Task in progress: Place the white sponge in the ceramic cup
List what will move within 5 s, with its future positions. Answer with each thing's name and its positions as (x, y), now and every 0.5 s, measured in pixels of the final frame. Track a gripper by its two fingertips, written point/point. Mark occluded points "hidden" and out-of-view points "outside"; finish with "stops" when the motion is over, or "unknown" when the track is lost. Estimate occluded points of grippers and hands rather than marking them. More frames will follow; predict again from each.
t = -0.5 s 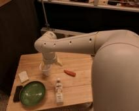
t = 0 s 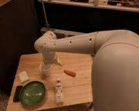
robot's right gripper: (44, 69)/(60, 65) (44, 69)/(60, 65) (44, 69)/(60, 65) (44, 69)/(60, 65) (44, 69)/(60, 65) (44, 68)/(59, 61) (44, 69)/(57, 58) (46, 69)/(55, 56) (48, 69)/(55, 55) (50, 68)/(56, 54) (52, 68)/(55, 53)

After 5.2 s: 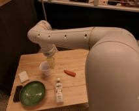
robot's right gripper: (52, 68)/(55, 53) (44, 64)/(48, 50) (25, 61)/(34, 48) (15, 64)/(27, 52) (18, 68)/(29, 55) (14, 70)/(26, 57) (14, 74)/(25, 62) (14, 74)/(25, 63) (14, 74)/(25, 64) (14, 77)/(25, 66) (14, 80)/(24, 68)

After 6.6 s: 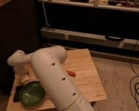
robot's right gripper: (18, 81)/(26, 72) (20, 74)/(22, 73) (20, 74)/(23, 71) (14, 75)/(24, 65) (16, 79)/(26, 68) (16, 82)/(26, 70) (15, 82)/(25, 71) (15, 82)/(25, 71) (16, 81)/(27, 70) (19, 79)/(26, 72) (23, 76)/(24, 75)

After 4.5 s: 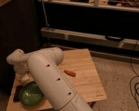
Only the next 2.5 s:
white sponge: (24, 77) (26, 76) (26, 75) (25, 72) (22, 65) (20, 61)
robot's right gripper: (19, 79)/(26, 72) (23, 76)/(24, 75) (23, 76)/(24, 75) (21, 72)/(22, 71) (17, 64)/(18, 63) (16, 61)/(17, 60)

